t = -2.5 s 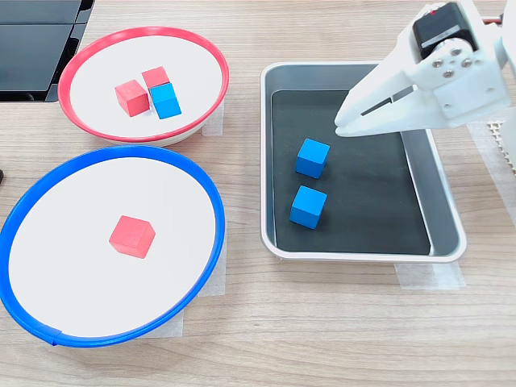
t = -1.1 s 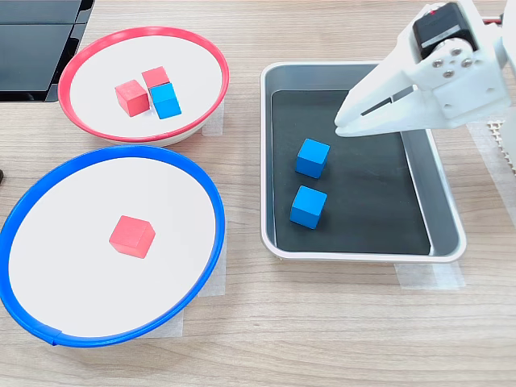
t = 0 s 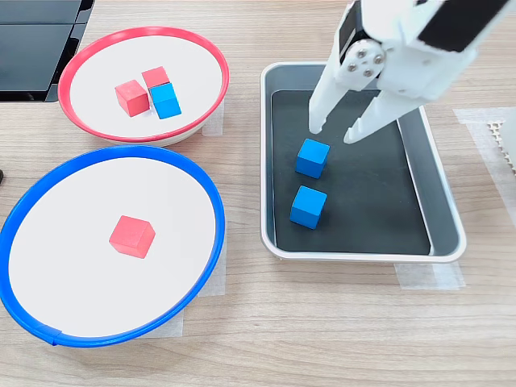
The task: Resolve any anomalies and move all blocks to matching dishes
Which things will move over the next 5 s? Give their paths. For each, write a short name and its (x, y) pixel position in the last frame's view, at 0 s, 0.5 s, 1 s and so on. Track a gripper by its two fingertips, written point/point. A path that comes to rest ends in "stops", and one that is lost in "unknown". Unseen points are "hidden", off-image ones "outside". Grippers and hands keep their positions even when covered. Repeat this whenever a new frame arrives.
blue cube: (313, 158) (313, 158) (301, 153) (235, 154) (149, 272) (136, 260) stops
red cube: (132, 236) (132, 236) (132, 236) (132, 236) hidden (128, 227) (128, 227) (128, 227) (129, 214) (143, 146) (158, 78)
white robot gripper: (314, 132)/(347, 142) (296, 148)/(334, 157) (281, 152)/(319, 162) (214, 150)/(252, 160) (138, 264)/(157, 253) (114, 246)/(145, 220) (84, 224)/(164, 212) (114, 211)/(171, 236) (94, 188)/(148, 208) (114, 129)/(163, 148) (135, 70)/(178, 87)

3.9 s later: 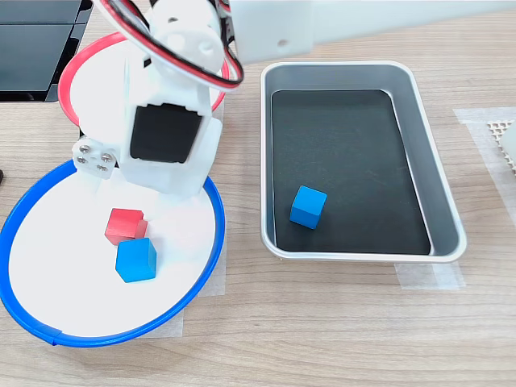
red cube: (126, 227) (140, 160) (155, 92) (164, 86) (141, 119) (141, 119) (141, 119) (139, 121) (138, 122) (139, 122) hidden
blue cube: hidden hidden (165, 101) (165, 101) (164, 100) (164, 100) (164, 100) (167, 100) (173, 93) (149, 95) (109, 213)
white robot gripper: (90, 200)/(145, 220) (110, 141)/(160, 160) (131, 82)/(175, 99) (147, 82)/(184, 87) (123, 105)/(176, 110) (165, 94)/(219, 73) (150, 90)/(203, 73) (150, 101)/(193, 88) (158, 105)/(192, 89) (127, 111)/(169, 103) (97, 218)/(133, 199)

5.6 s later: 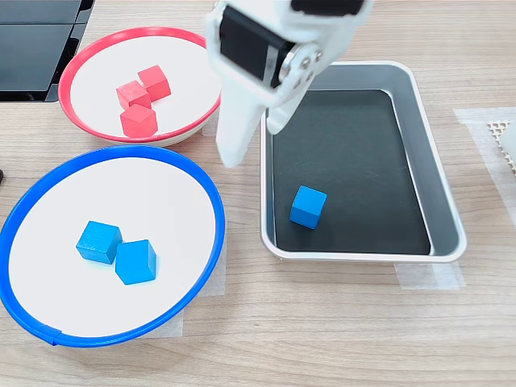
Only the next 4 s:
blue cube: (135, 262) (135, 262) (135, 262) (132, 265) (123, 271) (116, 277) stops
blue cube: (308, 207) (308, 207) (309, 199) (280, 194) (205, 216) (146, 233) stops
white robot gripper: (230, 165)/(273, 132) (288, 212)/(318, 177) (297, 214)/(318, 184) (268, 182)/(289, 161) (197, 138)/(212, 134) (166, 103)/(175, 112) (292, 105)/(295, 116) (331, 122)/(333, 132) (335, 126)/(337, 135)

